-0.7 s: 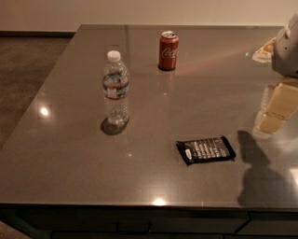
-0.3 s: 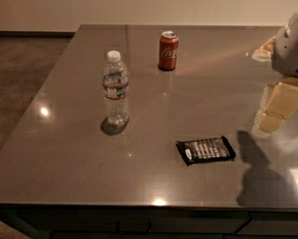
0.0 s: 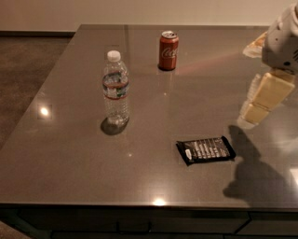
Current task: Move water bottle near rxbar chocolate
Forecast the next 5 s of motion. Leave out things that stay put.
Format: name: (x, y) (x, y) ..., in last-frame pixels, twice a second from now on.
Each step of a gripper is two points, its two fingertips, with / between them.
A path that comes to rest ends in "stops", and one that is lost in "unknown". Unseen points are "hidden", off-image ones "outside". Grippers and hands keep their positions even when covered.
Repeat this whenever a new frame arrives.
clear plastic water bottle: (116, 91) (116, 91) (116, 91) (116, 91) (116, 91) (116, 91) (116, 91) (117, 90) (119, 88) (125, 85) (140, 82)
robot gripper: (244, 125)/(246, 52) (207, 108)/(216, 43) (171, 96)/(187, 36) (144, 94)/(162, 35) (126, 95)/(143, 37) (113, 98)/(129, 40) (106, 100)/(119, 46) (104, 98)/(115, 52) (105, 90)/(114, 59) (111, 82)/(119, 62) (126, 77)/(135, 58)

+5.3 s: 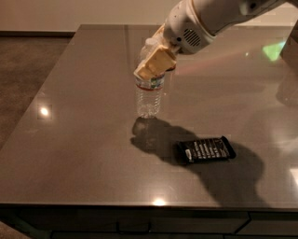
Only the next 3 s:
clear plastic water bottle: (150, 80) (163, 85) (177, 91) (186, 94) (193, 96) (195, 94) (199, 93)
robot gripper: (137, 75)/(145, 56) (151, 81)/(159, 61) (165, 87)/(173, 66) (175, 89)/(183, 69) (183, 91)/(190, 71) (186, 94)/(196, 65) (191, 106)/(210, 50)

